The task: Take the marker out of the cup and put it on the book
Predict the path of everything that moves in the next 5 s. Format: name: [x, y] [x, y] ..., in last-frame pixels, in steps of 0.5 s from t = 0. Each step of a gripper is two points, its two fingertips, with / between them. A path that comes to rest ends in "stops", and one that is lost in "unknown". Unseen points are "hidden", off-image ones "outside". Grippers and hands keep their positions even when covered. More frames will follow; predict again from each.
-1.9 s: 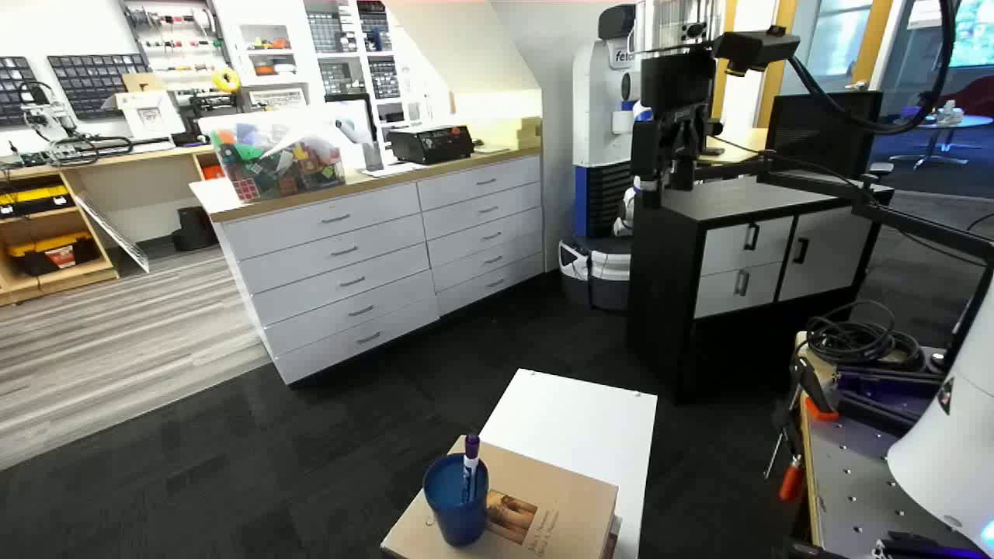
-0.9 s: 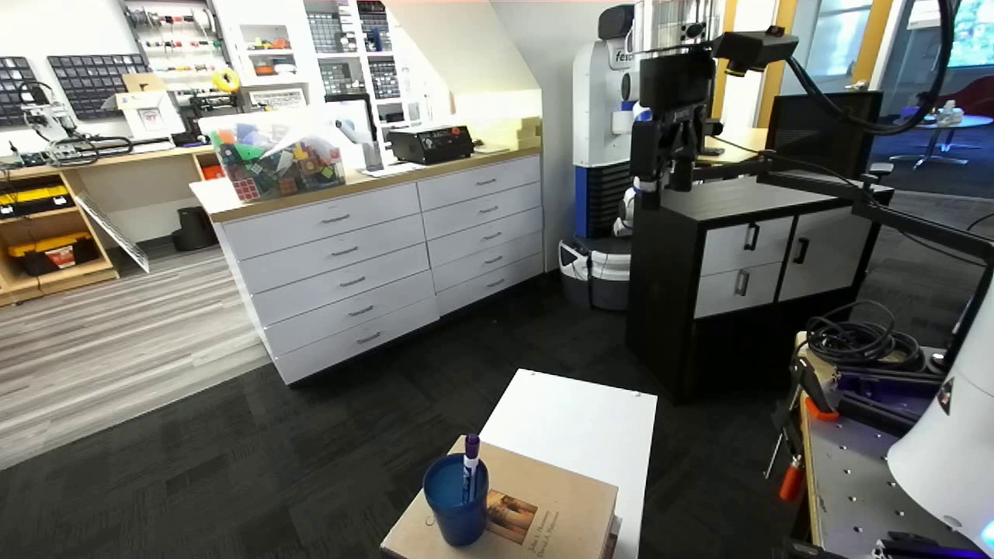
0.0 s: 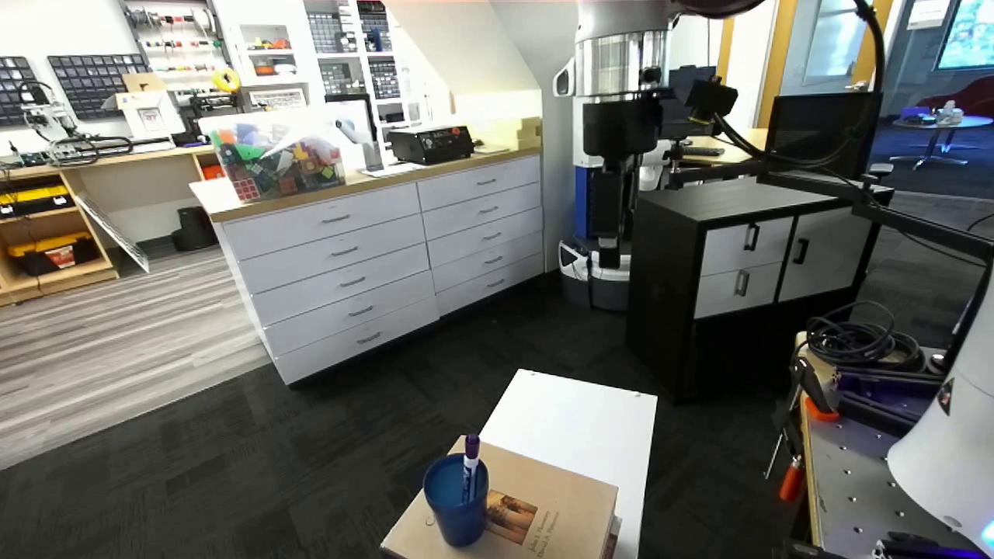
black robot gripper: [607, 267]/[617, 242] [580, 322]/[583, 287] [561, 346]/[565, 307] [542, 367]/[547, 325] [523, 388]/[530, 343] [504, 417]/[511, 371] [488, 462]/[494, 412] [472, 484]/[477, 432] [463, 470]/[468, 422] [467, 459]/[471, 413] [475, 464]/[479, 419]

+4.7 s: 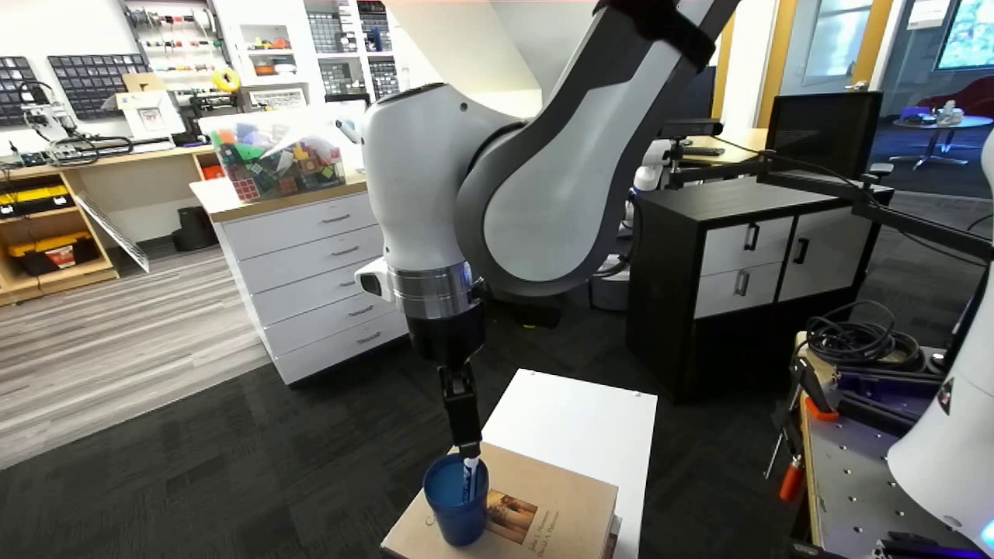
purple and white marker: [469, 478] [469, 478] [469, 478] [471, 480] [474, 483] [470, 483] [455, 481] [434, 465] [422, 435] [435, 396] [465, 377]
black robot gripper: [469, 457]/[474, 411] [479, 468]/[481, 422] [488, 480]/[488, 433] [487, 479]/[486, 444] [485, 477]/[483, 455] [479, 478]/[477, 461] [464, 471]/[463, 453] [444, 451]/[443, 435] [434, 415]/[434, 400] [447, 378]/[447, 364] [473, 362]/[473, 349]

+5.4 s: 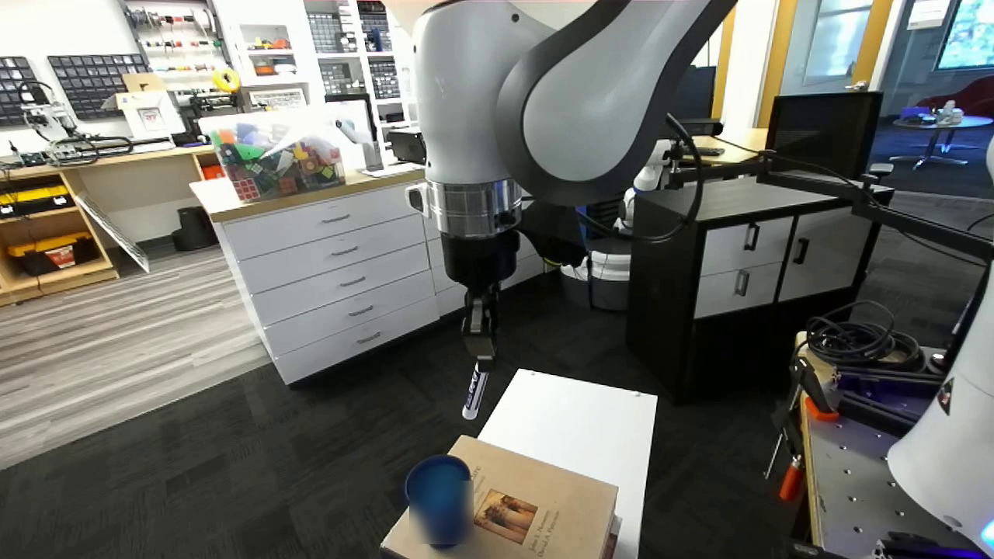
purple and white marker: [477, 385] [483, 407] [500, 420] [517, 430] [547, 444] [578, 456] [579, 463] [556, 477] [533, 491] stops
black robot gripper: [485, 370]/[486, 357] [493, 391]/[496, 380] [513, 409]/[517, 397] [531, 422]/[534, 410] [558, 438]/[560, 425] [583, 448]/[585, 434] [581, 451]/[585, 434] [559, 460]/[564, 437] [537, 469]/[544, 439] [498, 469]/[509, 417] [463, 441]/[481, 387]

